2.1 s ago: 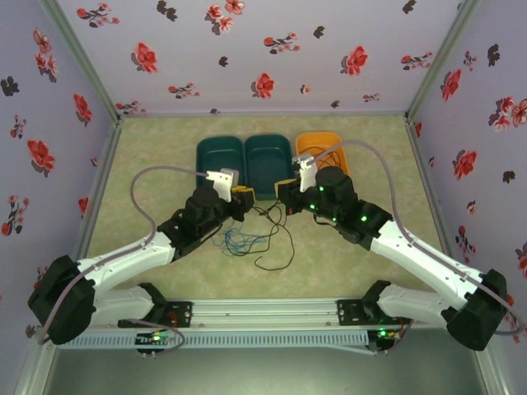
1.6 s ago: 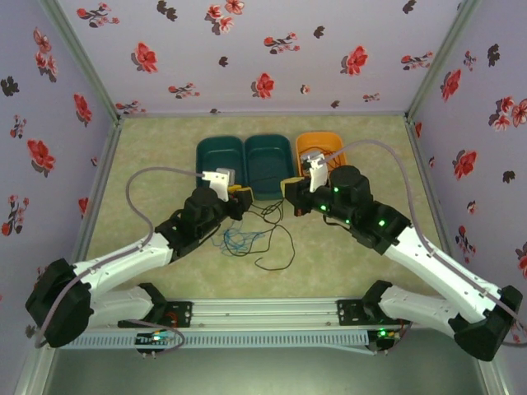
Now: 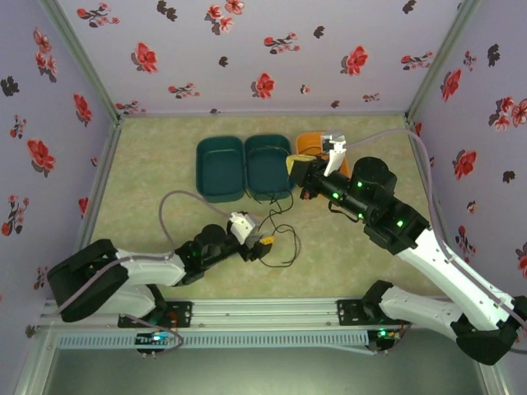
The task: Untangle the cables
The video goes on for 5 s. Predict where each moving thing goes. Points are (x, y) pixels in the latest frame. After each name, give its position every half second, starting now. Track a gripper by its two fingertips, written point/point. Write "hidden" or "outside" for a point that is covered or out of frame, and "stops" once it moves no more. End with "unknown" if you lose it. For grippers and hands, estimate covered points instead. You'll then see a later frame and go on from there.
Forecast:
long black cable: (270, 196) (270, 194) (270, 193) (275, 188) (274, 187) (267, 180) (251, 179) (244, 180) stops
robot's left gripper: (259, 219)/(274, 237) (263, 208)/(279, 225) (265, 212)/(269, 215) (240, 218)/(240, 218) (210, 212)/(210, 212) (196, 203)/(197, 203) (196, 187)/(197, 187) (197, 187)/(198, 187) (199, 187)/(200, 187) (201, 187)/(202, 188) (204, 187)/(205, 187)
robot's right gripper: (289, 159)/(290, 159) (289, 158)/(289, 158) (288, 158)/(288, 158) (321, 142)/(321, 142) (361, 136)/(361, 136) (360, 139)/(361, 139) (306, 140)/(306, 140) (287, 138)/(288, 138) (279, 148)/(280, 148) (283, 145)/(290, 145) (281, 146)/(290, 147)

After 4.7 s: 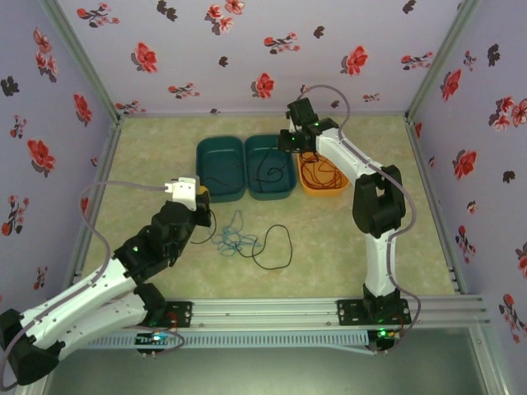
long black cable: (245, 178) (246, 177) (247, 177) (248, 176) (251, 176) (256, 169) (263, 160) (268, 156) (269, 156) (270, 158) (271, 160)
robot's left gripper: (202, 188)/(203, 188) (205, 185)/(206, 185) (210, 176)/(211, 177) (221, 175)/(222, 175) (227, 175)/(228, 175) (240, 155)/(240, 156) (248, 136)/(249, 136) (253, 121)/(253, 121) (255, 128)/(256, 128) (259, 134)/(260, 133) (266, 135)/(266, 135)
robot's right gripper: (282, 146)/(290, 146) (284, 148)/(297, 148) (288, 164)/(304, 155) (267, 183)/(283, 164) (268, 173)/(272, 169) (264, 176)/(264, 176) (269, 177)/(274, 175) (284, 168)/(303, 161) (310, 162)/(338, 156) (315, 164)/(346, 159) (313, 159)/(346, 155)

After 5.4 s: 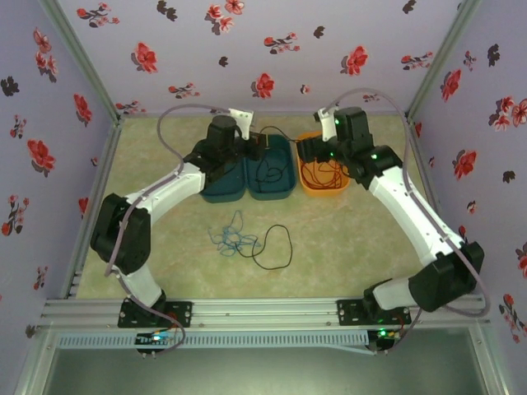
robot's left gripper: (265, 137)/(266, 137) (266, 145)/(267, 145) (268, 146)/(269, 146) (238, 136)/(260, 144) (204, 134)/(232, 139) (208, 146)/(234, 149) (224, 145)/(236, 146) (251, 142)/(253, 142) (261, 152)/(263, 152) (256, 148)/(262, 148) (243, 142)/(251, 142)
robot's right gripper: (302, 145)/(327, 137) (289, 147)/(302, 139) (286, 152)/(287, 151) (291, 141)/(291, 141) (289, 142)/(290, 142) (281, 144)/(282, 144) (278, 136)/(278, 136) (264, 133)/(264, 133) (276, 148)/(277, 148) (288, 157)/(288, 158) (294, 159)/(294, 159)

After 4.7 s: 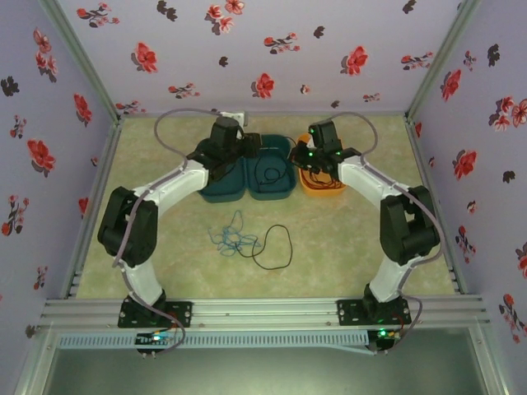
short black cable: (270, 249) (270, 249) (270, 249) (270, 249) (270, 249) (270, 249) (270, 249) (269, 248) (267, 247) (276, 241) (287, 233)
blue cable: (234, 239) (234, 239) (234, 239) (234, 239) (234, 239) (234, 239) (234, 239) (234, 239) (234, 239) (241, 238) (251, 236)
robot's left gripper: (250, 138)/(257, 138) (243, 144)/(251, 144) (243, 144)/(251, 144) (242, 147)/(251, 147) (238, 150)/(252, 149) (226, 147)/(252, 146) (205, 166)/(233, 164) (197, 205)/(224, 201) stops
robot's right gripper: (291, 157)/(292, 157) (293, 160)/(293, 160) (285, 165)/(285, 165) (277, 180)/(277, 180) (273, 177)/(283, 176) (273, 166)/(287, 165) (285, 202)/(298, 200) (284, 239)/(297, 237) (286, 241)/(287, 241) (291, 224)/(292, 224) (297, 199)/(298, 199)

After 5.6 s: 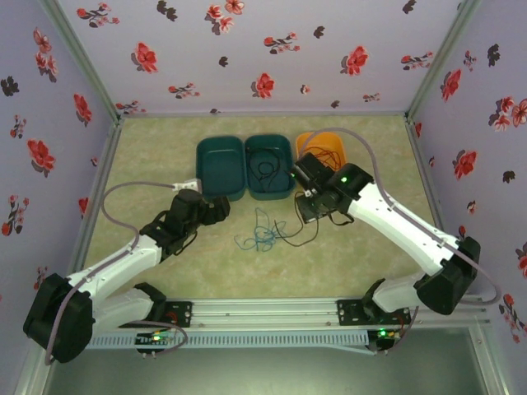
short black cable: (300, 224) (307, 238) (315, 252) (320, 254) (323, 248) (321, 227) (315, 197) (292, 148) (277, 149) (272, 155) (273, 164)
blue cable: (262, 235) (267, 238) (272, 241) (274, 243) (273, 244) (253, 247) (237, 249) stops
robot's left gripper: (196, 206)/(223, 201) (205, 206)/(231, 203) (241, 214)/(267, 222) (262, 230)/(286, 242) (262, 237)/(267, 239) (228, 238)/(231, 239) (219, 231)/(237, 236) (204, 214)/(233, 216) (195, 211)/(224, 210) stops
robot's right gripper: (312, 208)/(312, 208) (330, 227)/(330, 227) (334, 241)/(334, 240) (333, 240)/(334, 240) (337, 231)/(338, 231) (350, 222)/(351, 222) (329, 182)/(330, 182) (296, 141)/(297, 141) (292, 128)/(293, 128) (294, 135)/(295, 135) (291, 151)/(292, 151)

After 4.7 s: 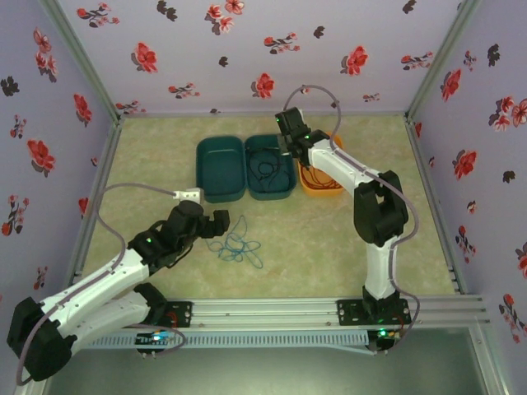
short black cable: (273, 159) (273, 168) stops
robot's right gripper: (294, 139)/(294, 139) (291, 159)/(292, 159) (282, 161)/(283, 161) (285, 171)/(285, 171) (281, 164)/(290, 159) (285, 161)/(296, 156) (292, 154)/(300, 151) (293, 154)/(294, 154) (294, 150)/(295, 150) (288, 151)/(288, 151) (278, 167)/(278, 167)

